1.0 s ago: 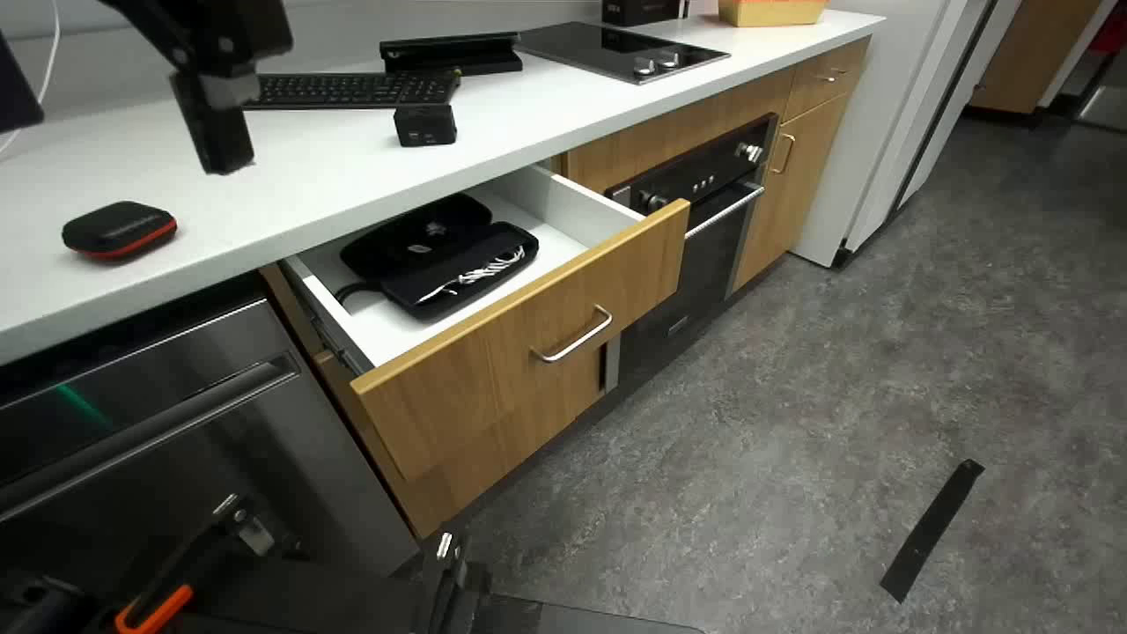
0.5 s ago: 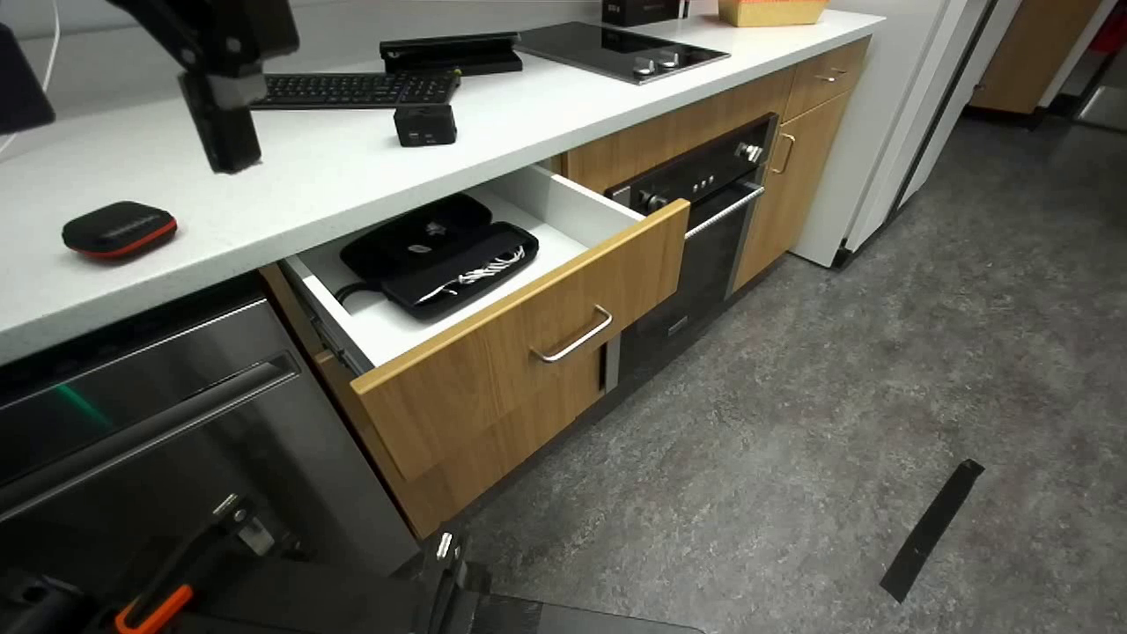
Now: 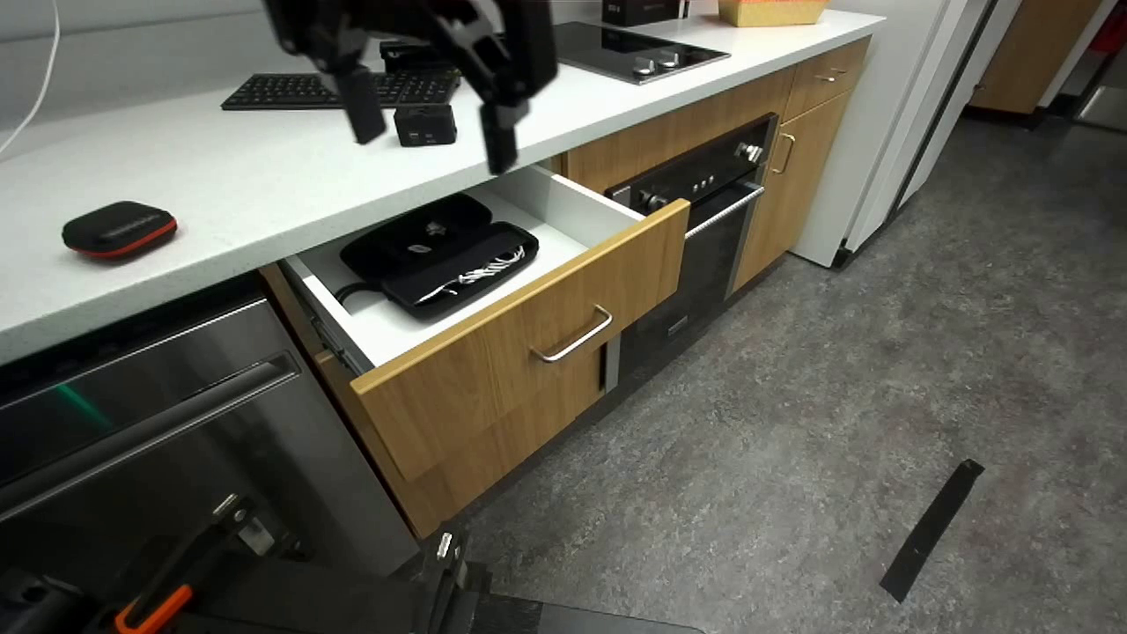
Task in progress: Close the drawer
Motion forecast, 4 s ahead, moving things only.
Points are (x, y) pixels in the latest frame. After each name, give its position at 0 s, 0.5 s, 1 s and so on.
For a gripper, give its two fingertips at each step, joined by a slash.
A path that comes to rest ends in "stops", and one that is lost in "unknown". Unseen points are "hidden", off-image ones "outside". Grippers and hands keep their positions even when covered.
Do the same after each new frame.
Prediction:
wooden drawer with metal handle: (493, 310) (493, 310) (493, 310) (493, 310) (491, 309) (471, 296) (450, 284) (440, 277) (433, 273)
gripper: (507, 163)/(387, 137) (650, 246)/(550, 209) (670, 243)/(579, 208) (722, 345)/(654, 304) (696, 368)/(648, 327) (650, 348)/(609, 309) (605, 304)/(564, 271) (597, 299)/(557, 266) (598, 307)/(561, 274)

